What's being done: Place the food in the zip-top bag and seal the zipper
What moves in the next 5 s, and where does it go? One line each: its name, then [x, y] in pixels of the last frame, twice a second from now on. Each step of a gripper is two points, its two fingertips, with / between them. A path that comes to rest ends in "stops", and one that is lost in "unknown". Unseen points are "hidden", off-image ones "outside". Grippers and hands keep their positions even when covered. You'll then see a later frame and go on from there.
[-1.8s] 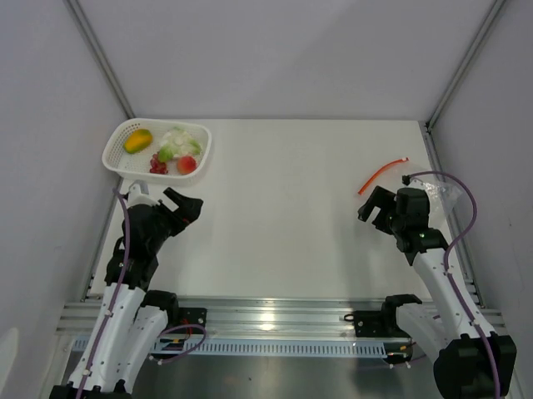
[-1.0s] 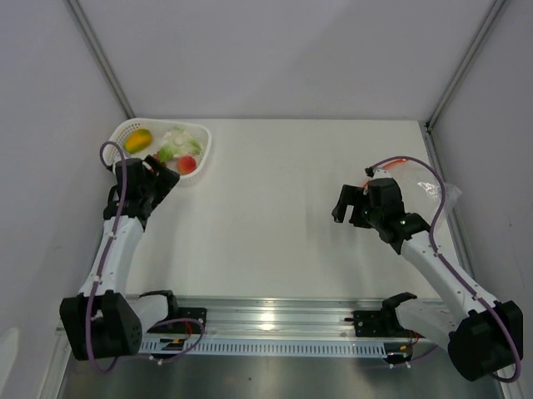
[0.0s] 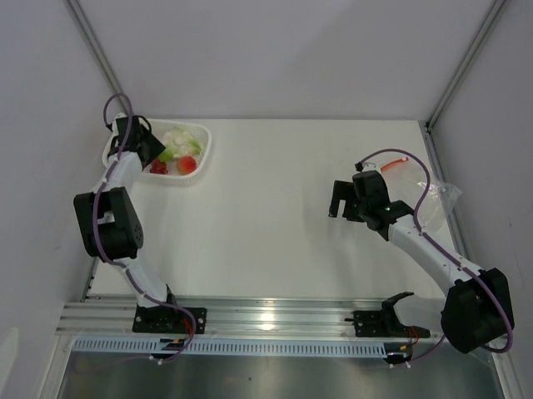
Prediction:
white perforated basket: [157, 151] [157, 153] [155, 159] [155, 166] stops
yellow-green mango: hidden [141, 140] [141, 145] [142, 150] hidden hidden [139, 151] stops
white cauliflower with green leaves: [179, 145] [179, 145] [178, 153] [178, 159] stops
red-orange peach: [187, 165] [186, 166] [183, 174] [188, 178] [186, 181] hidden [186, 182] stops
bunch of red grapes: [158, 165] [158, 167] [156, 175] [153, 181] stops
clear zip-top bag with orange zipper: [411, 195] [411, 195] [411, 195] [411, 195] [413, 198] [392, 191] [348, 196] [329, 206] [325, 206] [319, 204] [310, 201]
robot's left gripper: [152, 158]/[161, 149] [159, 170]/[162, 167] [166, 179]/[168, 178] [176, 191]/[178, 188] [171, 175]/[180, 163] [207, 166]/[219, 159] [257, 195]/[270, 192] [278, 210]/[292, 209] [285, 218]/[296, 216] [289, 221]/[289, 221] [278, 220]/[278, 220]
robot's right gripper: [331, 208]/[359, 212] [344, 188]/[371, 196] [362, 161]/[388, 168] [371, 170]/[394, 172] [379, 182]/[397, 183] [388, 196]/[388, 196] [336, 198]/[336, 198] [318, 213]/[318, 213] [314, 213]/[314, 213] [314, 211]/[320, 210] [308, 205]/[308, 205]

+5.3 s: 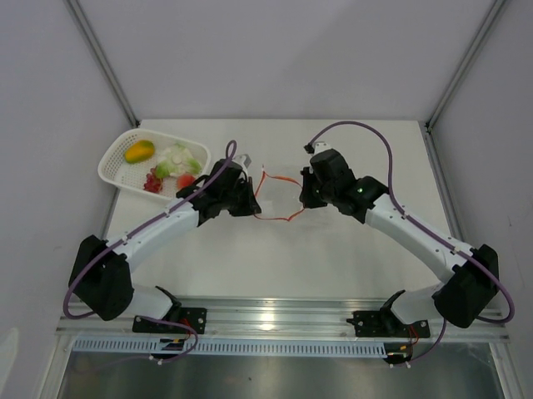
white cauliflower with green leaves: [177, 161] [177, 161] [177, 161] [177, 161] [179, 161] [180, 161] [182, 160] [184, 158] [187, 156] [215, 162] [273, 190]
clear zip-top bag with orange zipper: [300, 196] [302, 195] [310, 193] [313, 193] [315, 194] [316, 194] [316, 194] [316, 194] [317, 196] [317, 199] [316, 204]
robot's left gripper: [260, 211]/[260, 211] [246, 209]/[264, 208] [209, 184]/[234, 175] [172, 169]/[191, 149] [164, 173]/[177, 151] [168, 173]/[178, 150] [175, 169]/[182, 152] [180, 162]/[181, 157] [176, 165]/[179, 158] [200, 166]/[205, 158] [262, 200]/[270, 196]
robot's right gripper: [301, 198]/[301, 198] [299, 194]/[299, 194] [303, 192]/[303, 192] [308, 191]/[308, 191] [309, 193]/[309, 193] [310, 195]/[310, 195] [310, 195]/[310, 195] [310, 195]/[310, 195] [311, 198]/[311, 198] [312, 198]/[312, 198] [308, 204]/[308, 204]

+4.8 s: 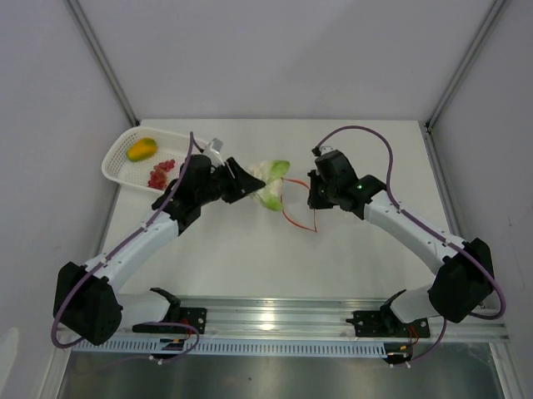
white cauliflower with green leaves: [269, 184] [281, 203] [286, 210] [288, 215] [292, 227] [302, 235] [313, 239] [326, 239] [321, 239] [321, 240] [319, 231]
clear zip-top bag with orange zipper: [316, 202] [315, 210] [315, 216] [317, 224] [317, 231] [321, 234] [329, 236] [324, 235] [323, 239] [324, 239] [322, 231]
robot's left gripper: [255, 188]/[263, 183] [270, 210]/[276, 206] [274, 215]/[281, 210] [270, 225]/[280, 220] [278, 228]/[289, 225] [293, 233]/[302, 233] [303, 242]/[312, 241] [275, 221]/[296, 226] [259, 233]/[281, 235] [282, 245]/[286, 245] [304, 221]/[304, 221]
robot's right gripper: [309, 202]/[309, 202] [302, 211]/[302, 211] [299, 210]/[299, 210] [293, 206]/[293, 206] [286, 209]/[286, 209] [292, 210]/[292, 210] [295, 211]/[295, 211] [294, 216]/[294, 216] [298, 219]/[298, 219] [301, 220]/[301, 220] [311, 216]/[311, 216]

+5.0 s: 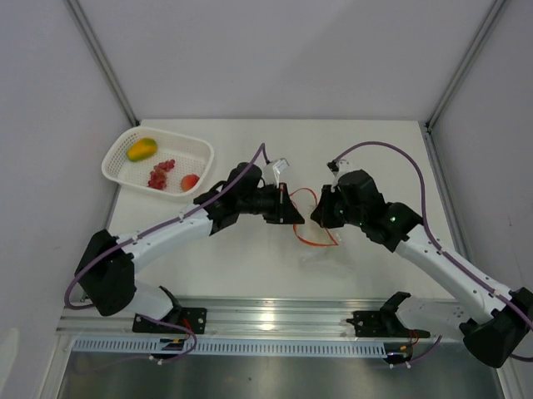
white cauliflower with green leaves: [319, 231] [302, 244] [306, 244] [319, 236] [334, 227] stops
red-orange peach: [190, 182] [190, 182] [190, 182] hidden hidden [190, 182] [190, 182] [190, 182] [190, 182] [190, 181] [186, 172]
clear zip-top bag with orange zipper: [322, 231] [307, 236] [310, 235] [318, 228] [330, 219] [335, 215] stops
robot's left gripper: [304, 221]/[304, 221] [303, 220]/[303, 220] [276, 212]/[298, 216] [225, 193]/[250, 189] [184, 194]/[209, 180] [177, 191]/[197, 174] [177, 180]/[194, 163] [181, 189]/[197, 171] [182, 191]/[197, 174] [184, 189]/[195, 177] [175, 175]/[186, 161]
robot's right gripper: [311, 216]/[311, 216] [324, 213]/[324, 213] [327, 212]/[327, 212] [334, 206]/[334, 206] [345, 189]/[345, 189] [340, 196]/[340, 196] [337, 197]/[337, 197] stops

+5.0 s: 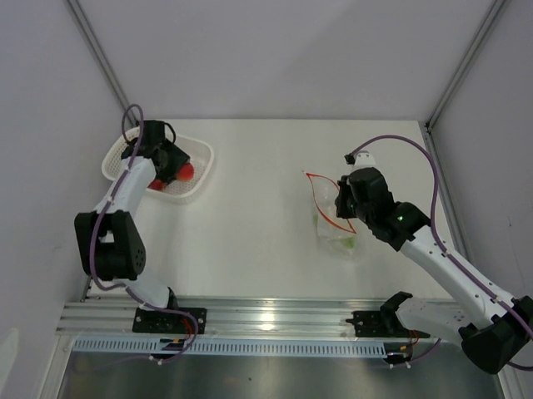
red-orange peach: [184, 171] [222, 180] [284, 196] [306, 189] [312, 205] [318, 220] [347, 248] stops
clear zip-top bag with orange zipper: [334, 216] [332, 217] [329, 219] [329, 221] [329, 223] [327, 224] [327, 224] [327, 223] [327, 222] stops
robot's left gripper: [176, 177]/[187, 164] [216, 180]/[230, 172] [279, 194]/[292, 192] [301, 187]/[315, 185] [307, 202]/[322, 200] [305, 214]/[320, 214] [299, 211]/[322, 212] [255, 188]/[280, 186] [183, 181]/[206, 164] [161, 169]/[179, 150] [149, 178]/[164, 161]
robot's right gripper: [336, 201]/[336, 201] [334, 201]/[334, 201] [329, 204]/[329, 204] [327, 207]/[327, 207] [328, 207]/[328, 207] stops

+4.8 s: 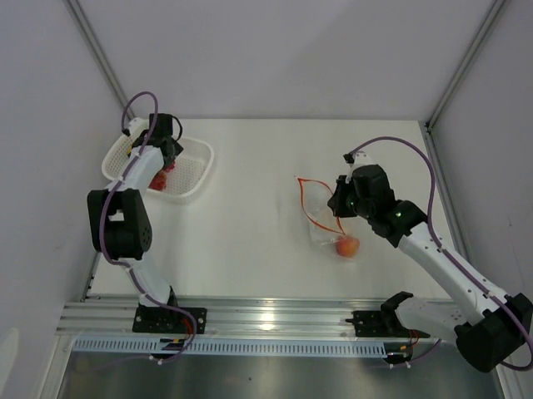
bunch of red grapes: [161, 175] [161, 175] [161, 175] [161, 175] [161, 175] [161, 175] [161, 175] [180, 171] [197, 173] [230, 188] [267, 197]
robot's left gripper: [153, 172]/[170, 155] [154, 183]/[166, 167] [159, 175]/[168, 163] [163, 173]/[168, 167] [162, 175]/[167, 169] [161, 176]/[165, 173] [164, 176]/[164, 176] [173, 159]/[173, 159] [180, 140]/[180, 140] [217, 139]/[217, 139] [276, 162]/[276, 162]

